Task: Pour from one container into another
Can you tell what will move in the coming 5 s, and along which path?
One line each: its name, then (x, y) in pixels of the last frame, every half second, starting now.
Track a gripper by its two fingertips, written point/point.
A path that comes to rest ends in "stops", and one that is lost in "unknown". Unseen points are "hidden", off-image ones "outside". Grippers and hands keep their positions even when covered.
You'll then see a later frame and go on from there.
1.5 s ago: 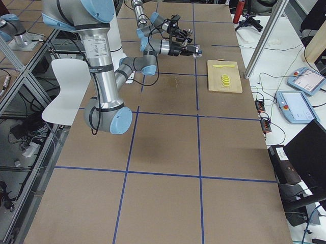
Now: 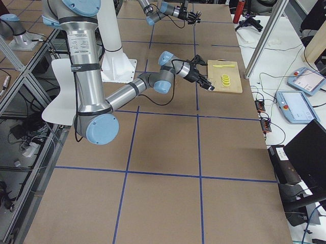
small clear glass cup: (210, 86) (207, 92) (204, 99) (199, 103) (195, 106) (193, 109) (192, 110) stops
metal jigger: (198, 17) (195, 16) (192, 15) (189, 18) (187, 23) (184, 27) (182, 30) (180, 33) (179, 35) stops
robot's left gripper: (200, 21)/(200, 23) (196, 19)/(196, 21) (193, 19)/(194, 20) (192, 20)/(193, 21) (189, 25)/(190, 25) (187, 28)/(188, 29) (184, 34)/(184, 35) (183, 35)/(183, 36) (183, 35)/(183, 37) (182, 34)/(184, 37) (181, 33)/(184, 37)
robot's right gripper: (211, 85)/(214, 89) (208, 90)/(210, 95) (205, 98)/(206, 104) (199, 105)/(199, 111) (195, 108)/(195, 114) (194, 110)/(194, 116) stops

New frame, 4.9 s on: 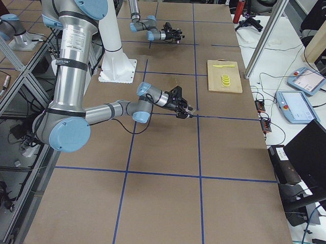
small clear glass cup: (191, 111) (187, 111) (184, 111) (181, 111) (178, 112) (175, 112) (173, 113) stops
robot's left gripper: (182, 33)/(184, 37) (179, 30)/(183, 35) (175, 29)/(178, 35) (172, 29)/(175, 34) (167, 27)/(170, 32) (165, 24)/(167, 30) stops
robot's right gripper: (192, 110)/(192, 117) (192, 111)/(192, 118) (189, 112)/(189, 119) (184, 111)/(183, 117) (177, 113)/(177, 119) (175, 113)/(175, 119) (175, 112)/(175, 118) (174, 112)/(174, 117) (173, 109)/(173, 119) (171, 109)/(170, 119) (165, 109)/(166, 120)

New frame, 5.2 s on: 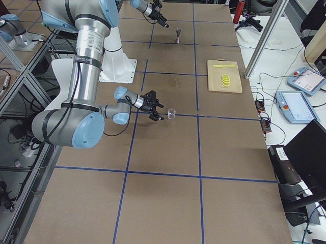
robot's left gripper: (166, 22)/(168, 28) (167, 22)/(168, 28) (172, 19)/(171, 26) (182, 12)/(179, 20) outside/(195, 5) outside outside outside outside stops
robot's right gripper: (163, 108)/(163, 119) (153, 104)/(154, 116) (156, 101)/(156, 114) (163, 103)/(164, 117) (168, 112)/(173, 125) (170, 125)/(176, 141) (167, 140)/(171, 157) (169, 143)/(171, 160) (169, 143)/(170, 160) (169, 147)/(169, 165) (170, 150)/(169, 169)

